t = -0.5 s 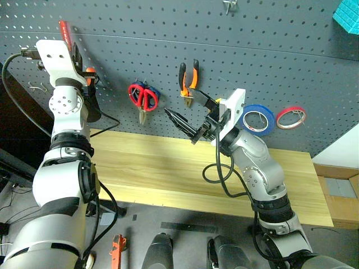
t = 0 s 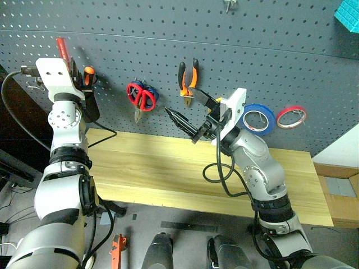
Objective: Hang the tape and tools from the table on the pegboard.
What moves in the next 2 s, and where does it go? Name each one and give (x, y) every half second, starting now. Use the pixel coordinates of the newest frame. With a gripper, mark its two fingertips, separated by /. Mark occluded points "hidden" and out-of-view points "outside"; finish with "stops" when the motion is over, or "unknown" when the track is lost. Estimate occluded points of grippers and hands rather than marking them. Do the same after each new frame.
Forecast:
red-handled screwdriver: (65, 57) (78, 80) (80, 80) (82, 80) (85, 80)
left gripper: (62, 59)/(72, 57) (67, 64)/(81, 61) (70, 80)/(92, 77) (75, 100)/(104, 96) (80, 119)/(117, 116)
right gripper: (165, 107)/(188, 87) (164, 105)/(187, 85) (170, 114)/(193, 94) (178, 124)/(201, 105) (185, 134)/(209, 117)

